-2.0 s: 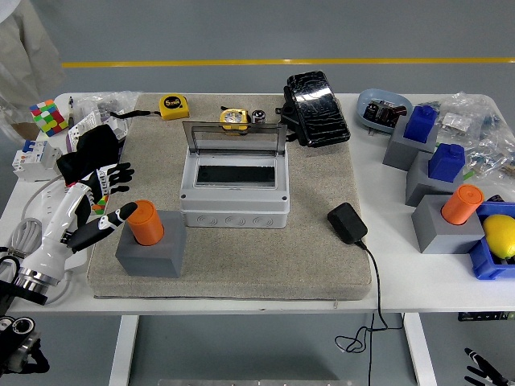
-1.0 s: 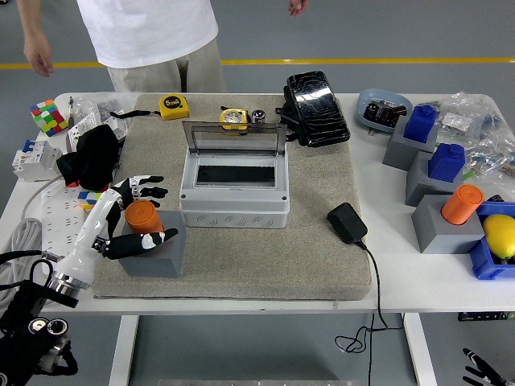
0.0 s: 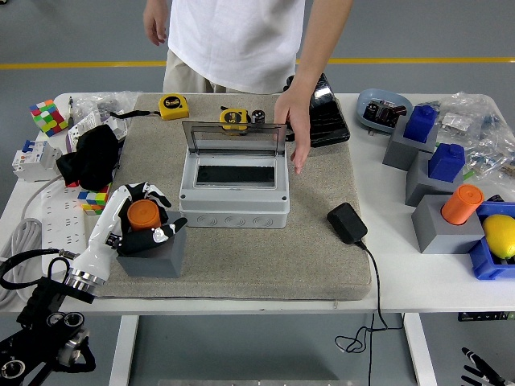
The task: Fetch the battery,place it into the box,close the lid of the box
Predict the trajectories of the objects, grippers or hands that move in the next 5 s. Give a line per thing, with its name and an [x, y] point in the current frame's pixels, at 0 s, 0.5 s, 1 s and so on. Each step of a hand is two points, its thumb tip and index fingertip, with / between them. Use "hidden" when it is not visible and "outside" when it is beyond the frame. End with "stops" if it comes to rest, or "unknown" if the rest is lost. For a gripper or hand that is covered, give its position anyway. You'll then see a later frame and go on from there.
orange cylindrical battery: [146, 224] [149, 213] [171, 183] [209, 173] [218, 169] [227, 162] [230, 168] [231, 170] [245, 183] hidden hidden
left robot hand: [186, 220]/[170, 206] [189, 206]/[172, 208] [216, 189]/[198, 183] [249, 190]/[241, 169] [253, 188]/[251, 166] [257, 180]/[261, 160] [264, 185]/[271, 162] [267, 187]/[277, 160] [272, 190]/[286, 156] [279, 150]/[286, 108] [265, 127]/[253, 88]
human hand on the left: [163, 41]/[158, 45] [162, 45]/[157, 50] [160, 53]/[156, 59] [161, 51]/[157, 57] [160, 52]/[156, 58] stops
human hand on the right: [278, 134]/[298, 171] [274, 143]/[291, 181] stops

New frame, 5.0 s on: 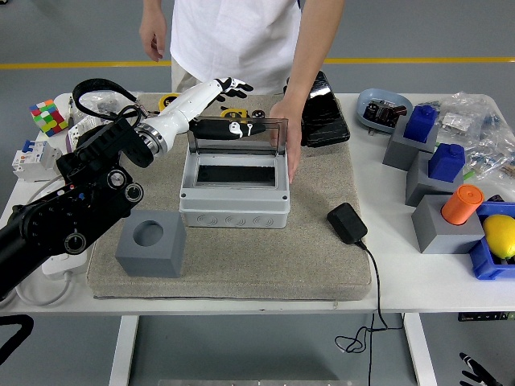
tinted transparent box lid: [237, 135] [236, 139] [236, 170] stops
left robot hand: [265, 127]/[253, 88] [259, 133]/[249, 119] [249, 182]/[242, 162] [228, 158]/[223, 139] [167, 102]/[166, 84] [96, 62]/[93, 51] [63, 53]/[57, 43] [56, 46]/[50, 35] [60, 51]/[53, 41] [62, 56]/[56, 46] [62, 59]/[57, 48]
right robot hand: [461, 355]/[463, 372] [463, 352]/[464, 370] [464, 351]/[466, 369] [464, 351]/[466, 369] [465, 351]/[466, 369] [465, 350]/[467, 367] [467, 349]/[469, 366] [473, 347]/[475, 365] [468, 348]/[469, 365] [477, 352]/[480, 371] [476, 353]/[479, 372]
human hand on the left: [161, 55]/[157, 61] [162, 55]/[158, 62] [163, 54]/[159, 60] [141, 36]/[137, 41] [109, 18]/[105, 20] outside outside outside outside outside outside
human hand on the right: [274, 144]/[291, 182] [274, 144]/[291, 182] [274, 145]/[291, 181] [269, 124]/[286, 151] [262, 92]/[280, 106] outside outside outside outside outside outside

